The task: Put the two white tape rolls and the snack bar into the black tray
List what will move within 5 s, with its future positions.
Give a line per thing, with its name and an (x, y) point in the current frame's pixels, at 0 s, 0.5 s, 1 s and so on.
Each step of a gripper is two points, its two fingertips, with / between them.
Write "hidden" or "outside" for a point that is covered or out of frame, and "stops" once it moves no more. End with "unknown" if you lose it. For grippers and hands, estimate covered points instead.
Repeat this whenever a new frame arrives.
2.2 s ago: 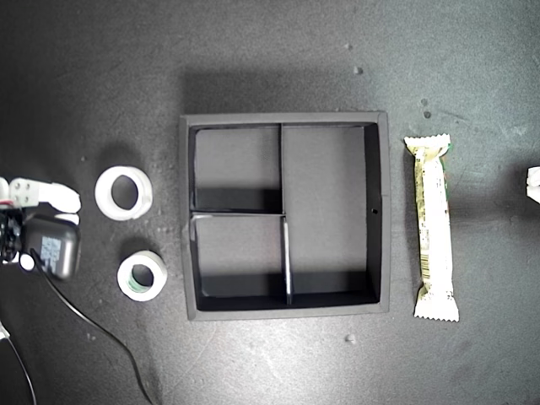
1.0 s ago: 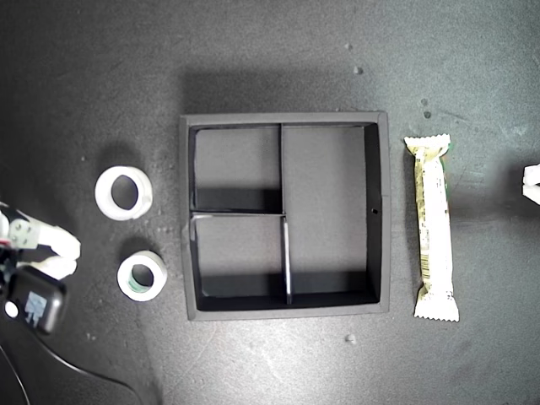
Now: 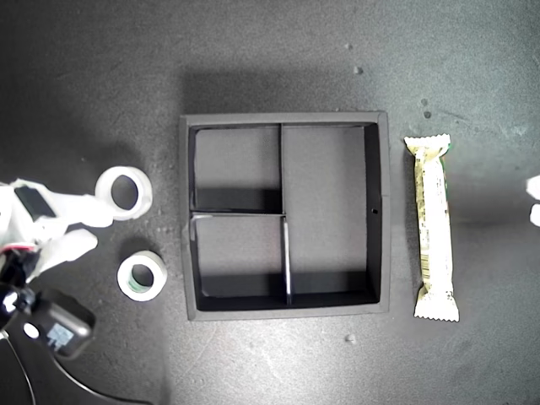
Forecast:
translucent white tape roll: (123, 193) (123, 193) (119, 191) (109, 185) (121, 183) (170, 181) (215, 169) (234, 152) (234, 145) (234, 140) (233, 140)
yellow wrapped snack bar: (433, 228) (433, 228) (433, 228) (433, 228) (434, 229) (445, 242) (425, 276) (392, 292) (366, 281) (342, 254) (328, 224)
left gripper: (111, 219)/(95, 240) (120, 200)/(101, 228) (122, 190)/(104, 218) (112, 191)/(101, 214) (125, 191)/(110, 215) (175, 187)/(156, 214) (220, 175)/(202, 201) (239, 159)/(223, 183) (239, 153)/(223, 177) (239, 147)/(222, 173) (238, 147)/(220, 176)
right gripper: (527, 186)/(532, 214) (497, 213)/(514, 236) (472, 226)/(498, 246) (439, 226)/(474, 242) (405, 234)/(445, 243) (417, 250)/(453, 257) (397, 295)/(436, 298) (363, 316)/(404, 316) (334, 304)/(377, 305) (313, 293)/(356, 295) (315, 287)/(353, 292)

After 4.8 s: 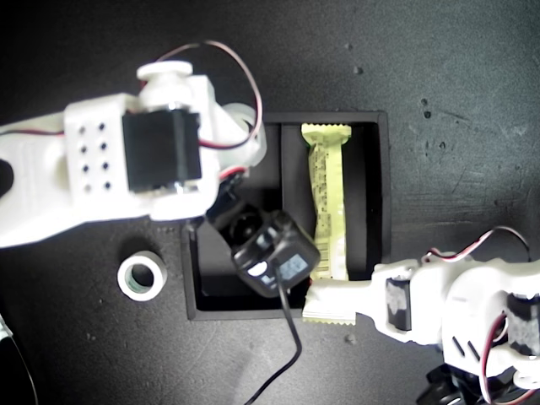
translucent white tape roll: (234, 137) (231, 146) (227, 160) (225, 165) stops
white tape roll with green core: (142, 276) (142, 276) (142, 276) (142, 276) (142, 276) (142, 276) (142, 276) (143, 278) (144, 280) (132, 265) (130, 250)
left gripper: (240, 143)/(222, 170) (236, 153)/(217, 186) (171, 214)/(143, 255) (130, 266)/(106, 299) (133, 283)/(113, 310) (147, 283)/(125, 310) (150, 284)/(129, 311) (154, 287)/(134, 314) (155, 290)/(136, 316) (138, 270)/(122, 294) (135, 253)/(123, 273)
right gripper: (309, 288)/(349, 292) (324, 285)/(359, 291) (383, 183)/(416, 200) (480, 135)/(498, 160) outside outside outside (538, 183)/(538, 195) (536, 183)/(536, 200) (532, 188)/(532, 205) (529, 187)/(530, 205)

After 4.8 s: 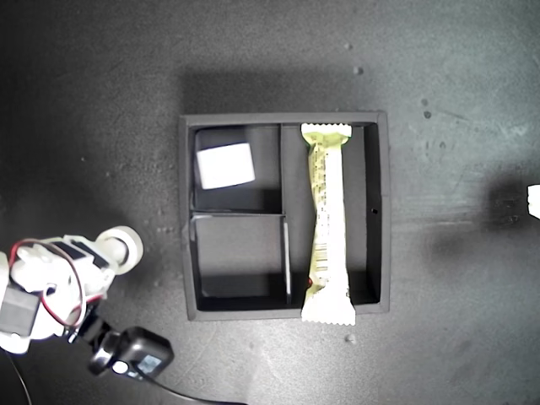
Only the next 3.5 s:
white tape roll with green core: (119, 250) (146, 251) (172, 253) (196, 254) (220, 256) (229, 256) stops
left gripper: (124, 251)/(112, 272) (151, 255)/(138, 275) (176, 258)/(163, 280) (196, 259)/(179, 286) (216, 259)/(196, 292) (194, 248)/(177, 279) (146, 228)/(135, 253) (97, 209)/(93, 226)
right gripper: (529, 192)/(530, 208) (529, 181)/(531, 200) (530, 172)/(532, 192) (530, 170)/(532, 191) stops

